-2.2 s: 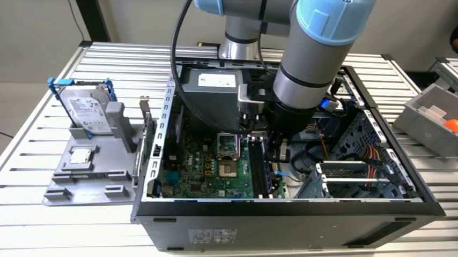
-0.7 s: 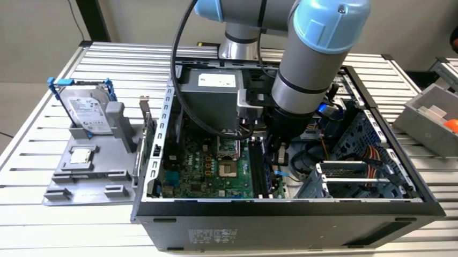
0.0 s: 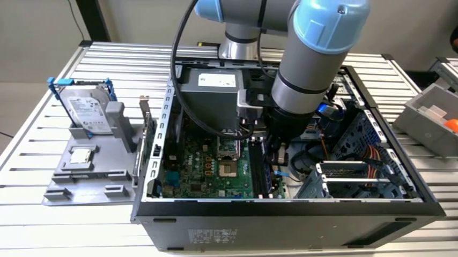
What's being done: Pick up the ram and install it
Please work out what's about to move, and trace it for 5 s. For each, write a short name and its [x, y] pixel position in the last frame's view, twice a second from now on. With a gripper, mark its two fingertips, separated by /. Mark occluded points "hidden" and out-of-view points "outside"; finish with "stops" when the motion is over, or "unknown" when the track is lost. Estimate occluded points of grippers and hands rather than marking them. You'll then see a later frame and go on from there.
gripper: [267, 162]/[267, 162] [267, 163]/[267, 163] [267, 163]/[267, 163] [268, 159]/[268, 159] [269, 155]/[269, 155] [270, 152]/[270, 152] [271, 151]/[271, 151] [271, 150]/[271, 150] [272, 148]/[272, 148] stops

